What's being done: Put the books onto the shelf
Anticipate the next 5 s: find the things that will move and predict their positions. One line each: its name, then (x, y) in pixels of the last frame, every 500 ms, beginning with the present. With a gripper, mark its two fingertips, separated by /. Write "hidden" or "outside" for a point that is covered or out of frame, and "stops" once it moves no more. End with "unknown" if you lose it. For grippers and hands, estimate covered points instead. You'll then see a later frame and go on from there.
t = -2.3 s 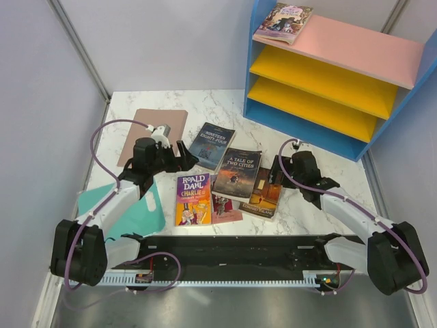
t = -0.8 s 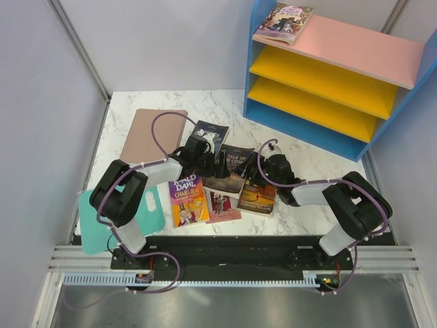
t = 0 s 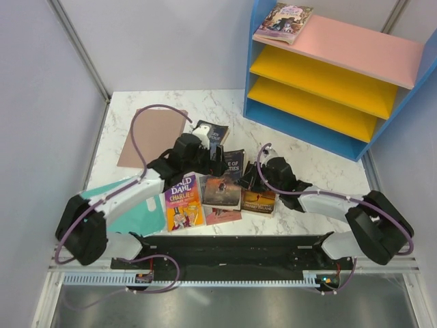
A Tale of Two Cities book: (224, 180) (230, 171) (233, 164) (231, 157) (230, 151) (231, 144) (235, 137) (241, 139) (247, 140) (257, 145) (262, 129)
robot's left gripper: (207, 161)/(227, 166) (196, 154)/(210, 159) (208, 164)/(217, 169) (224, 171)/(229, 175) (229, 166)/(230, 166) (227, 155)/(228, 155) (232, 149)/(232, 150) (240, 150)/(239, 151) (243, 152)/(243, 152) (228, 148)/(232, 150) (219, 182)/(227, 183)
robot's right gripper: (237, 183)/(237, 183) (249, 170)/(249, 170) (247, 171)/(247, 171) (245, 169)/(245, 169) (250, 162)/(260, 161) (254, 167)/(266, 166) (252, 168)/(261, 168) (251, 167)/(258, 168) (254, 167)/(255, 167) (258, 166)/(261, 167) (263, 156)/(266, 156)

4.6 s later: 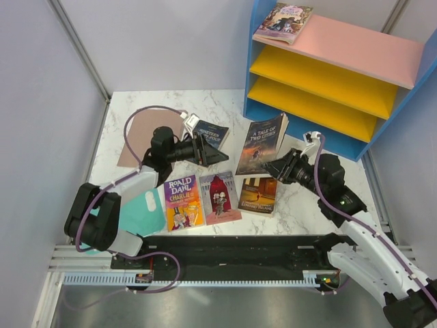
A Tale of Two Cities book: (262, 146) (263, 121) (291, 78) (319, 36) (335, 28) (338, 30) (338, 33) (339, 36) stops
robot's left gripper: (221, 154)/(228, 157) (221, 192)/(229, 193) (226, 194)/(234, 197) (227, 194)/(235, 197) (227, 196)/(235, 199) (227, 197)/(235, 199) (228, 197)/(236, 200) (228, 197)/(237, 200) (229, 198)/(237, 201) (232, 183)/(244, 185) (245, 184)/(259, 186)
robot's right gripper: (262, 165)/(264, 165) (264, 143)/(267, 143) (279, 79)/(283, 80) (318, 57)/(321, 59) (338, 40)/(340, 43) (340, 43)/(341, 46) (344, 40)/(347, 51) (345, 49)/(350, 61) (358, 58)/(368, 69) (315, 156)/(324, 163) (285, 192)/(293, 198)

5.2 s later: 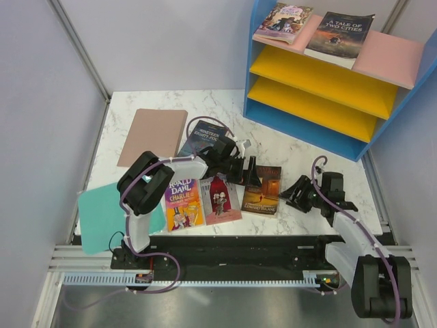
brown Edward Tulane book: (262, 191) (264, 183) (266, 174) (262, 172) (255, 161) (263, 153) (269, 143) (276, 134) (280, 86) (318, 34) (333, 16)
robot's left gripper: (245, 184)/(260, 186) (246, 183)/(262, 185) (234, 186)/(250, 188) (252, 181)/(253, 181) (246, 172)/(247, 172) (253, 166)/(254, 166) (255, 165)/(255, 166) (227, 170)/(232, 172) (225, 194)/(232, 196) (228, 198)/(235, 201) (228, 199)/(235, 201)
robot's right gripper: (278, 195)/(286, 202) (271, 198)/(271, 198) (275, 185)/(275, 185) (269, 182)/(269, 182) (267, 180)/(278, 182) (265, 184)/(273, 185) (268, 184)/(268, 184) (276, 168)/(276, 168) (280, 121)/(281, 121) (307, 61)/(307, 61) (329, 45)/(329, 46)

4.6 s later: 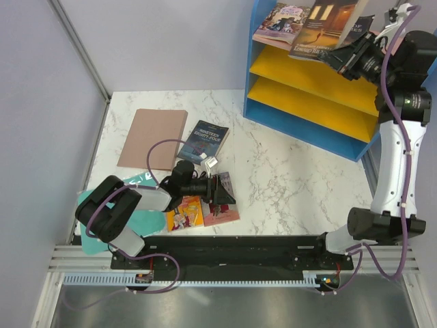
brown Edward Tulane book: (327, 22) (335, 14) (341, 12) (344, 18) (344, 23) (344, 27) (343, 30) (343, 33) stops
robot's left gripper: (228, 198)/(235, 201) (228, 199)/(235, 201) (227, 198)/(235, 201) (227, 199)/(235, 201) (227, 199)/(235, 201) (227, 199)/(236, 202) (227, 199)/(236, 202) (228, 199)/(236, 202) (228, 199)/(236, 202) (227, 199)/(236, 202) (206, 177)/(223, 178)
robot's right gripper: (321, 55)/(321, 56) (333, 40)/(333, 40) (341, 38)/(341, 38) (343, 38)/(343, 39) (341, 46)/(341, 46) (342, 47)/(342, 49) (343, 45)/(342, 54) (350, 41)/(350, 56) (349, 47)/(351, 65) (338, 74)/(343, 90) (260, 165)/(274, 171)

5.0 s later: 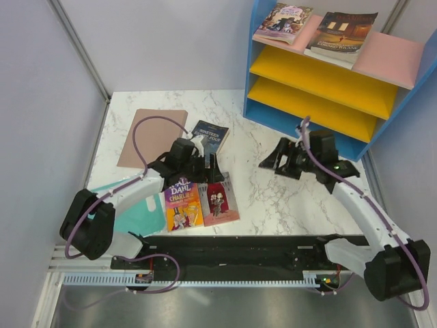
pink and red book: (218, 199) (218, 199) (213, 199) (211, 198) (213, 198) (213, 198) (214, 197) (216, 194) (220, 182) (226, 169) (233, 157)
purple and orange Roald Dahl book: (183, 203) (183, 203) (177, 203) (171, 204) stops
robot's left gripper: (206, 177)/(223, 178) (172, 198)/(191, 193) (178, 197)/(196, 192) (179, 196)/(198, 191) (194, 189)/(209, 186) (195, 186)/(203, 184) (200, 191)/(200, 191) (199, 190)/(209, 189) (194, 176)/(211, 176) (215, 171)/(215, 171) (221, 162)/(221, 162)
robot's right gripper: (260, 165)/(274, 171) (225, 204)/(241, 205) (221, 197)/(230, 198) (227, 199)/(227, 199) (231, 185)/(232, 185) (228, 200)/(235, 201) (222, 198)/(229, 199) (225, 195)/(225, 195) (232, 174)/(232, 174) (234, 172)/(235, 172) (240, 174)/(250, 172)

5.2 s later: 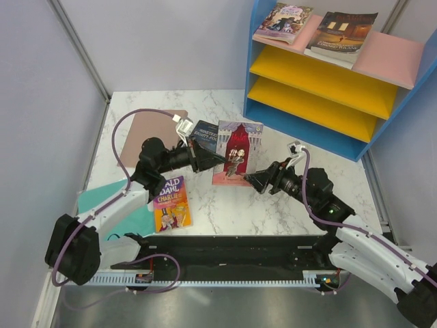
pink and red book: (237, 153) (242, 148) (244, 150) (247, 149) (248, 148) (249, 148) (259, 139) (270, 51) (320, 16) (344, 3) (348, 12)
robot's left gripper: (226, 158)/(226, 158) (231, 154)/(231, 154) (232, 154)/(232, 154) (236, 152)/(236, 152) (236, 151)/(236, 151) (237, 151)/(237, 151) (230, 156)/(228, 157) (221, 180)/(224, 187) (227, 197)/(233, 202) (229, 206)/(235, 209) (229, 209)/(236, 213)
robot's right gripper: (245, 176)/(255, 173) (247, 174)/(255, 171) (248, 175)/(257, 171) (255, 174)/(267, 170) (254, 175)/(265, 172) (251, 176)/(251, 176) (259, 169)/(259, 169) (269, 88)/(269, 88) (318, 48)/(318, 48) (341, 26)/(341, 26) (349, 33)/(349, 33)

